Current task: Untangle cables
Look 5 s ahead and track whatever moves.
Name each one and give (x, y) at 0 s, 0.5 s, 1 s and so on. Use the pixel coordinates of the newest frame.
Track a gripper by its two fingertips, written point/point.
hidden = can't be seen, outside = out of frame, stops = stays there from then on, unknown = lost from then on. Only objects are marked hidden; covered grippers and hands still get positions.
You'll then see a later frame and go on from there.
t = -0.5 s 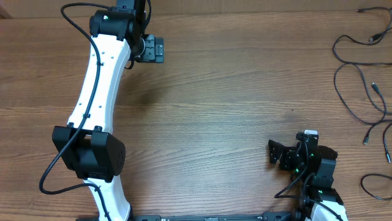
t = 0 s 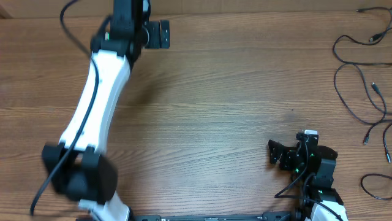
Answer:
robot's left gripper: (133, 30)/(165, 31) (110, 93)/(146, 94) (100, 120)/(135, 118) (90, 125)/(126, 122) (97, 130)/(132, 130) stops
robot's right gripper: (271, 144)/(297, 146) (271, 144)/(297, 146) (271, 144)/(297, 146) (271, 144)/(297, 146) (271, 144)/(297, 146) (271, 144)/(297, 146) (271, 144)/(297, 146) (271, 144)/(297, 146) (276, 134)/(303, 132) (277, 128)/(308, 121) (279, 127)/(311, 121)

